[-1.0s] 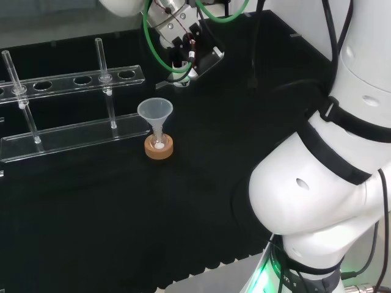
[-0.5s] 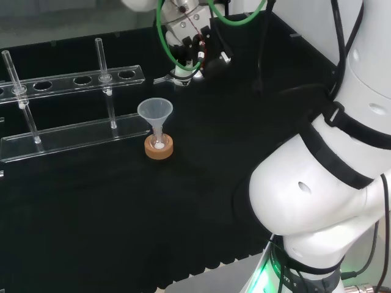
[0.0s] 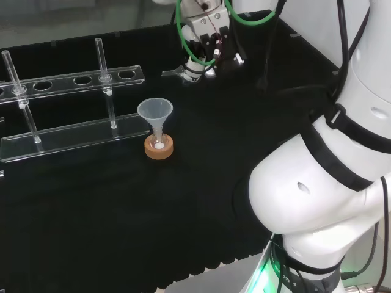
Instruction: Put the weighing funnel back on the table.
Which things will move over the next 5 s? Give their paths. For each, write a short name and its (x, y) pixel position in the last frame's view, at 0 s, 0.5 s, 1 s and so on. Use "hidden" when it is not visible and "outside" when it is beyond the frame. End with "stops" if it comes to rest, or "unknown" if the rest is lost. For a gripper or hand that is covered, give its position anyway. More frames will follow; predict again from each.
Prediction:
clear glass weighing funnel: (180, 74) (189, 72) (190, 82) (191, 93) (191, 102) (190, 109) (188, 117) (185, 118) (185, 116) stops
robot's hand: (195, 74) (203, 74) (206, 79) (205, 91) (202, 105) (201, 113) (200, 118) (198, 119) (196, 119) (192, 108) (194, 97)

